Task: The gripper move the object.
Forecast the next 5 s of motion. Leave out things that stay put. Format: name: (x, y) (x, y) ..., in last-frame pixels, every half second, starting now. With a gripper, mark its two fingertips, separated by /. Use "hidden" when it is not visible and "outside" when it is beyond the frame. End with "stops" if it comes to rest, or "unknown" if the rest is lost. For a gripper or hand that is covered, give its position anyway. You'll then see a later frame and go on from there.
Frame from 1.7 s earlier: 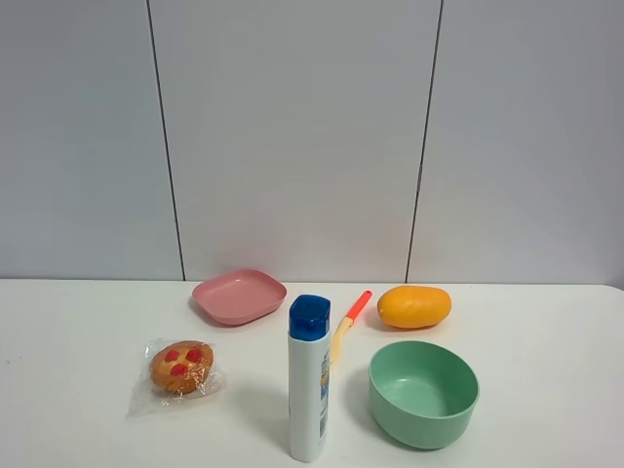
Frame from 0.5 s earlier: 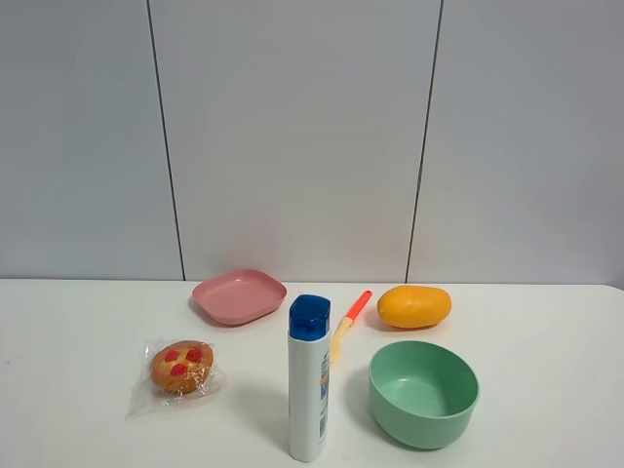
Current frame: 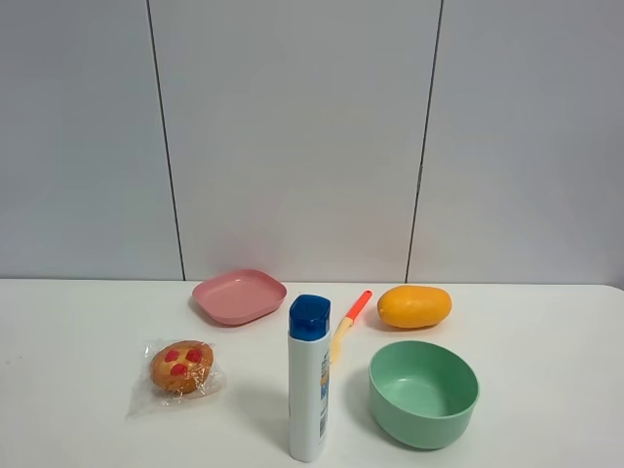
plastic-wrapped pastry with red topping: (180, 371) (180, 371) (180, 371) (180, 371) (180, 371) (180, 373) (179, 374) (194, 307) (212, 235) (220, 250) (228, 264)
black robot gripper: outside (131, 183)/(135, 178) (141, 223)/(145, 209) (159, 295)/(164, 263) (177, 366)/(183, 317) (184, 401)/(188, 344) (185, 401)/(187, 356) (206, 328)/(202, 297) (231, 252)/(220, 233) (242, 258)/(217, 248) (252, 265)/(214, 263)

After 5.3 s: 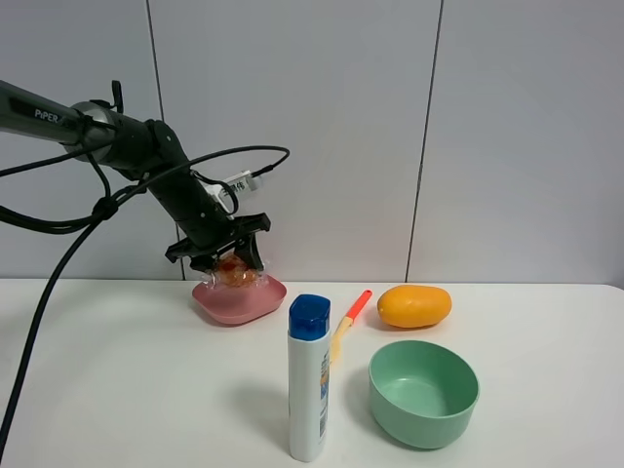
plastic-wrapped pastry with red topping: (233, 273) (241, 287) (253, 291) (251, 297) stops
black robot gripper: (259, 269)/(212, 273) (268, 289)/(216, 283) (282, 288)/(225, 284) (235, 149)/(188, 136) (140, 21)/(96, 2) outside outside outside outside outside outside

